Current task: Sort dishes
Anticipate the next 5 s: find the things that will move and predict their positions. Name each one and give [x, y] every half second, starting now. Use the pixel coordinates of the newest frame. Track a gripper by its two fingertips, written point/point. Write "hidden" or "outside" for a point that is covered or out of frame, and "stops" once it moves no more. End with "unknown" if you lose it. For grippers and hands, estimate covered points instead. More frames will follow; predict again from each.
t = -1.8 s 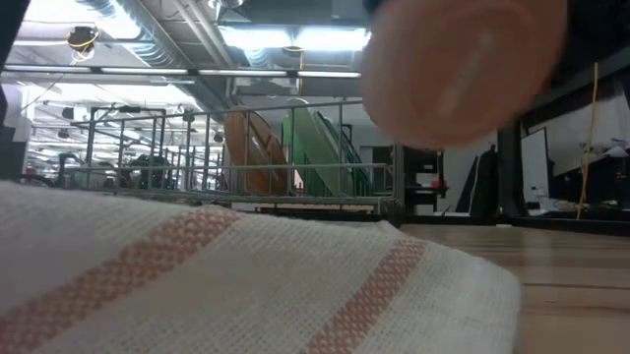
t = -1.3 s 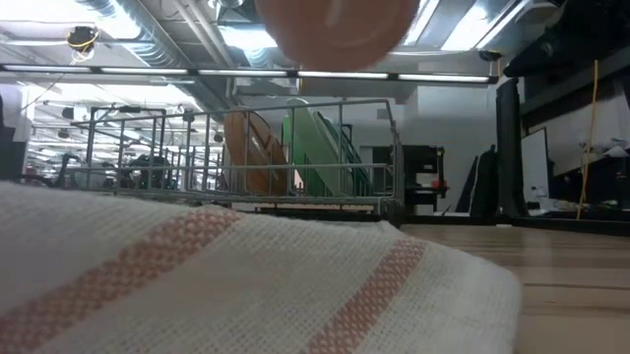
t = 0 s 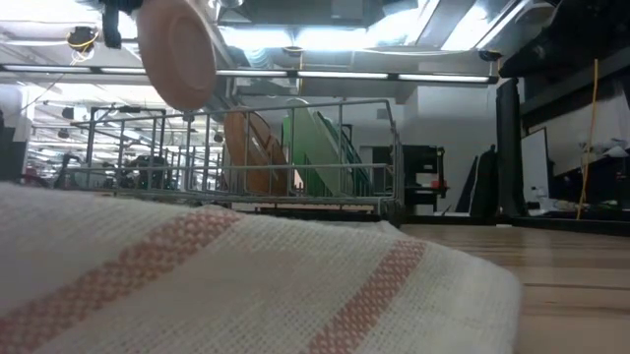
pink plate: [176, 52] [190, 76] [205, 93] [207, 113] [210, 133] [211, 145] [205, 147] stops
robot's left gripper: outside [191, 18]/[191, 18] [204, 43]/[204, 43] [213, 75]/[213, 75] [218, 91]/[218, 91] [209, 121]/[212, 115] [198, 119]/[203, 109] [190, 123]/[196, 113] [188, 124]/[199, 107] [184, 102]/[193, 81] [162, 95]/[169, 71]

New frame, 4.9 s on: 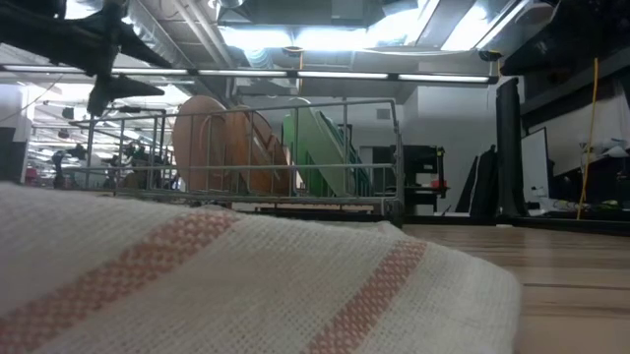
robot's left gripper: [167, 93]/[175, 70] [152, 75]/[152, 48] [175, 62]/[163, 32] [163, 42]/[140, 16] [172, 92]/[161, 74] [174, 109]/[163, 93] stops
robot's right gripper: [510, 51]/[506, 58] [526, 19]/[522, 28] [533, 46]/[529, 56] [524, 86]/[520, 94] [531, 93]/[526, 102] [535, 93]/[529, 103] [535, 94]/[529, 103] [535, 94]/[529, 104] [524, 99]/[520, 108] [521, 84]/[518, 94] [522, 84]/[518, 94]

